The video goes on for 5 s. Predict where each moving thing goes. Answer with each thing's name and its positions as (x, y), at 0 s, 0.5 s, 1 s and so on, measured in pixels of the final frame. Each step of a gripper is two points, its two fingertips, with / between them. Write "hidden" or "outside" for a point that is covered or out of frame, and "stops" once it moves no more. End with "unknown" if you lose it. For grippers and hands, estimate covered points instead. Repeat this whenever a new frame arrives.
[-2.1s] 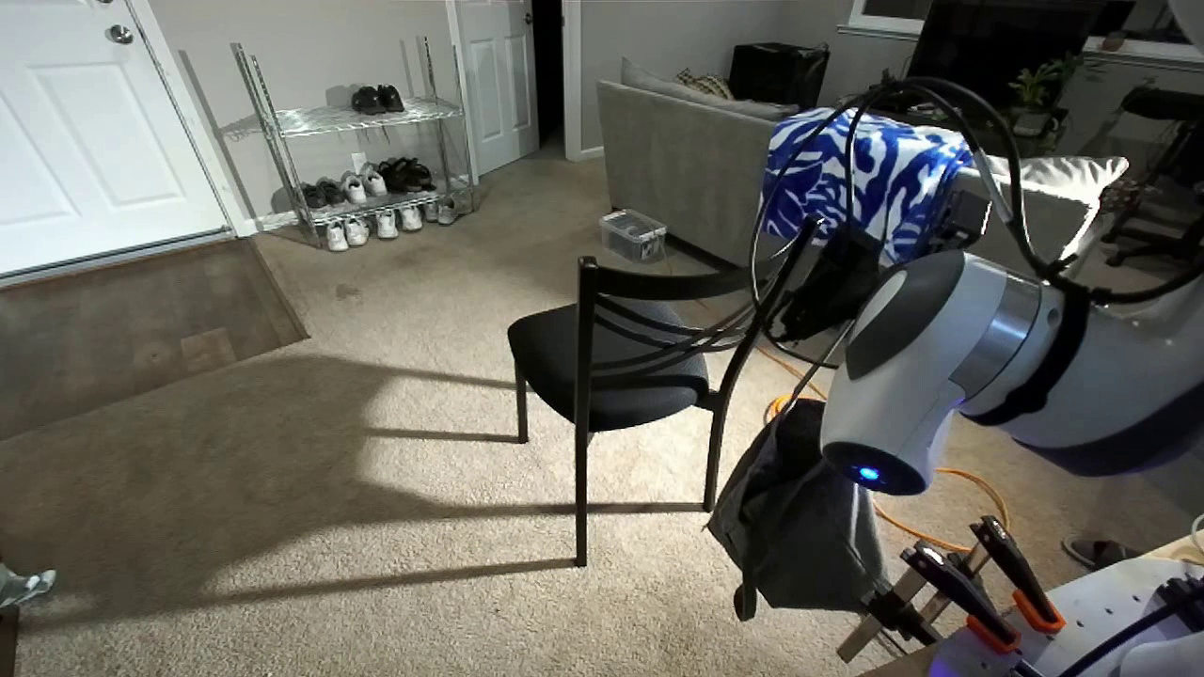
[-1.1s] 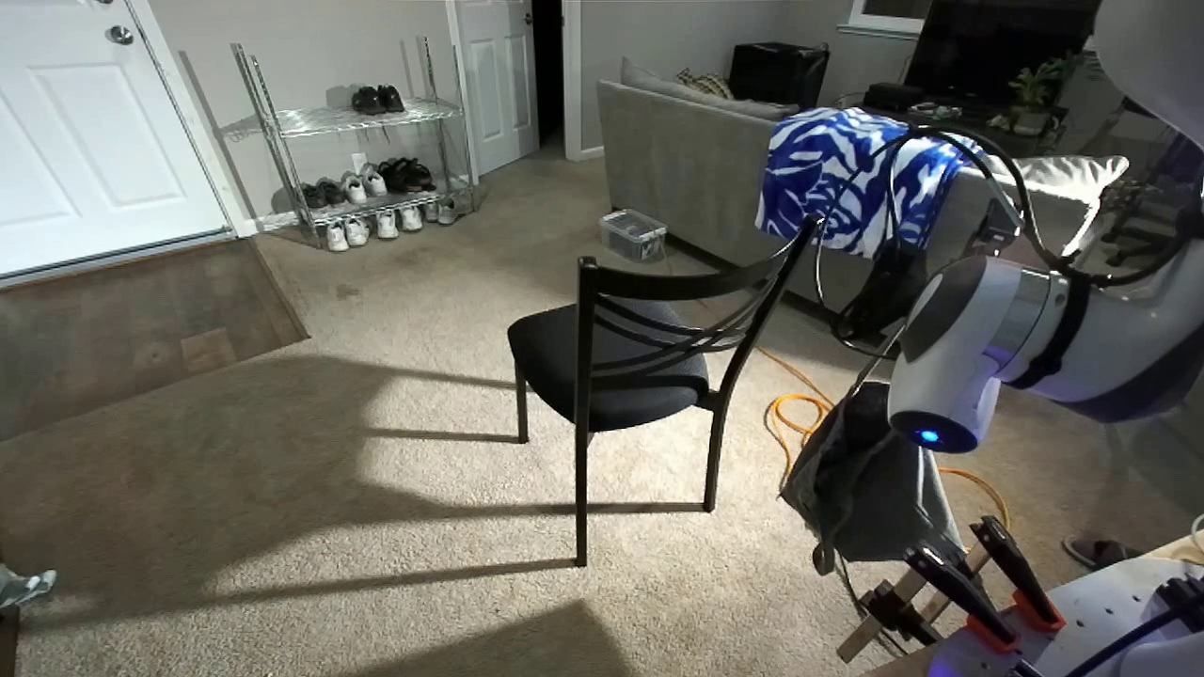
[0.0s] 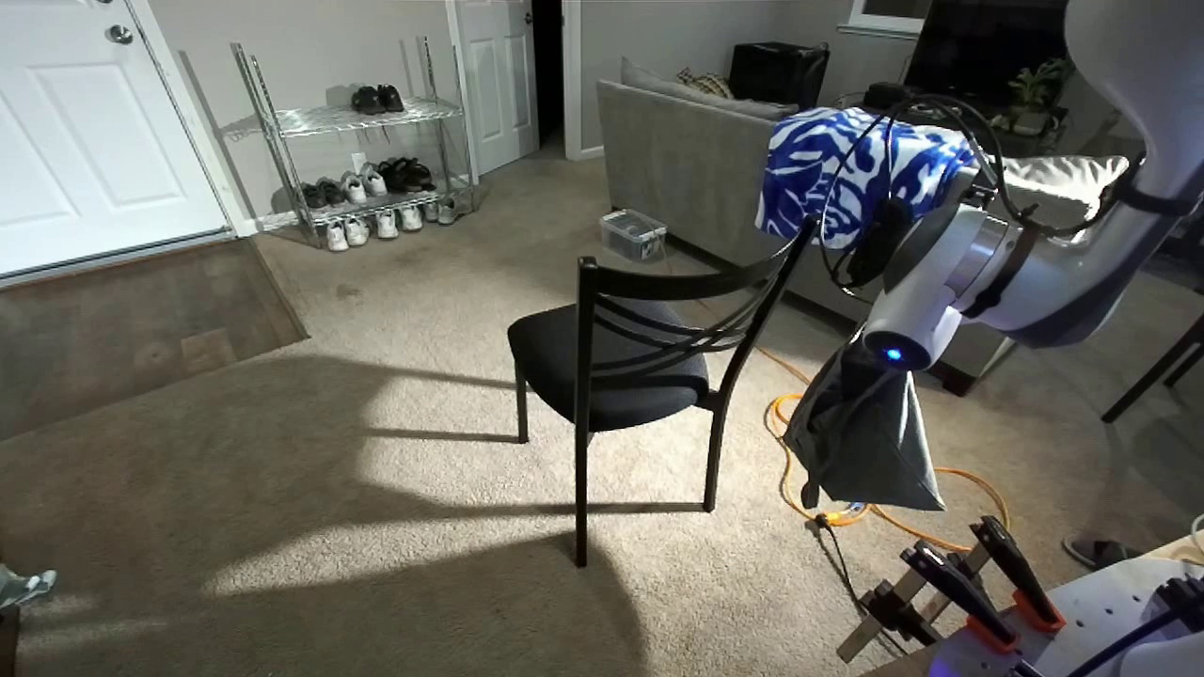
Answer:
gray fabric bag: (862, 429) (880, 425) (871, 431) (864, 427) (867, 410) (846, 374) (851, 361) (857, 349) (837, 346) (810, 346) (784, 346)
gripper: (956, 217)/(988, 167) (962, 201)/(994, 151) (959, 205)/(989, 156) (955, 207)/(985, 158) (937, 194)/(965, 148) (912, 175)/(943, 127) (923, 150)/(959, 100) (918, 127)/(955, 77) (885, 131)/(918, 83) (849, 124)/(881, 77) (813, 137)/(846, 89)

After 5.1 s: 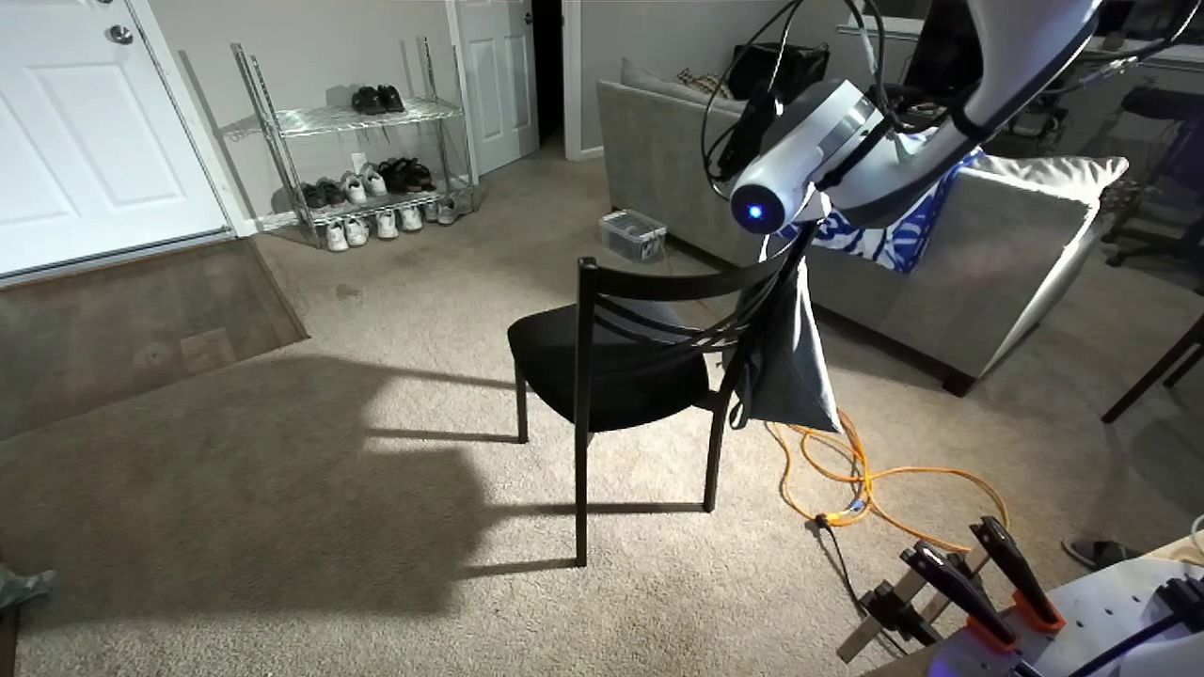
gray fabric bag: (781, 346) (777, 343) (781, 346) (790, 351) (800, 355) (808, 348) (791, 376) (768, 379) (769, 388) (767, 387) (775, 380)
gripper: (809, 140)/(842, 92) (808, 157)/(841, 107) (869, 159)/(907, 110) (882, 157)/(920, 108) (883, 149)/(921, 100) (850, 146)/(886, 96) (828, 151)/(862, 100) (810, 168)/(840, 115) (802, 190)/(829, 137) (790, 206)/(814, 151) (814, 217)/(843, 162)

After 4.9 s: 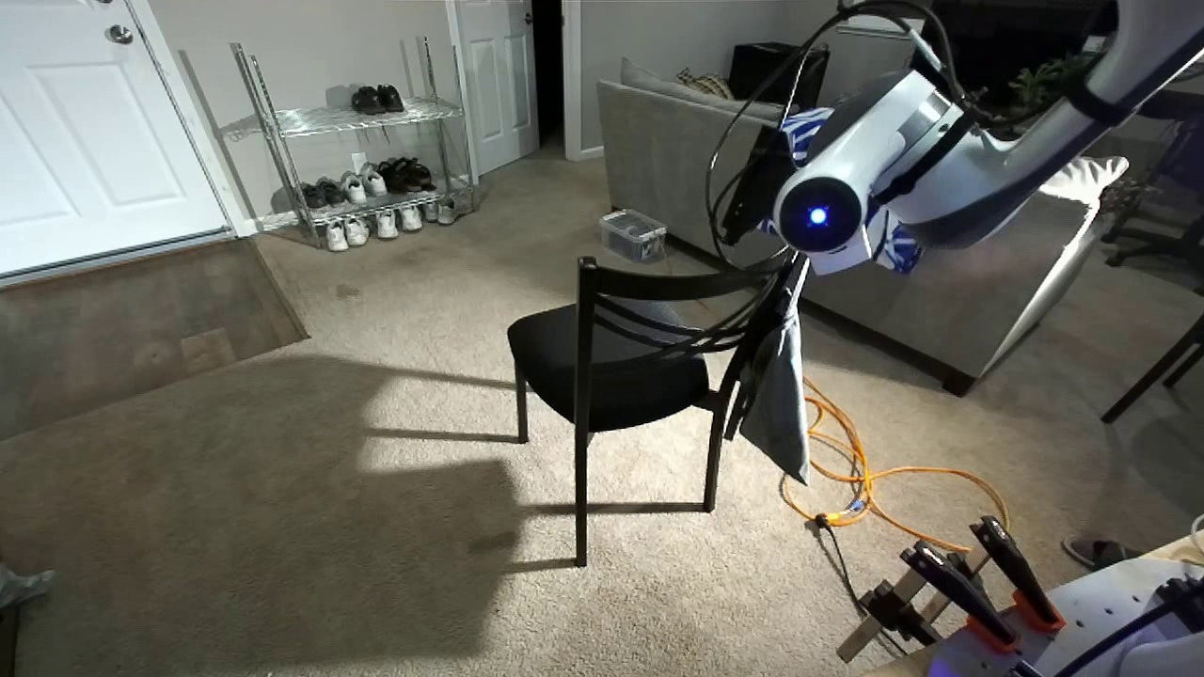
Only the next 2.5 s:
gray fabric bag: (773, 382) (779, 377) (776, 378) (773, 380) (763, 397) (756, 410)
gripper: (803, 214)/(831, 159) (827, 225)/(857, 168) (815, 236)/(849, 185) (806, 247)/(838, 201) (788, 287)/(817, 242) (788, 285)/(816, 240)

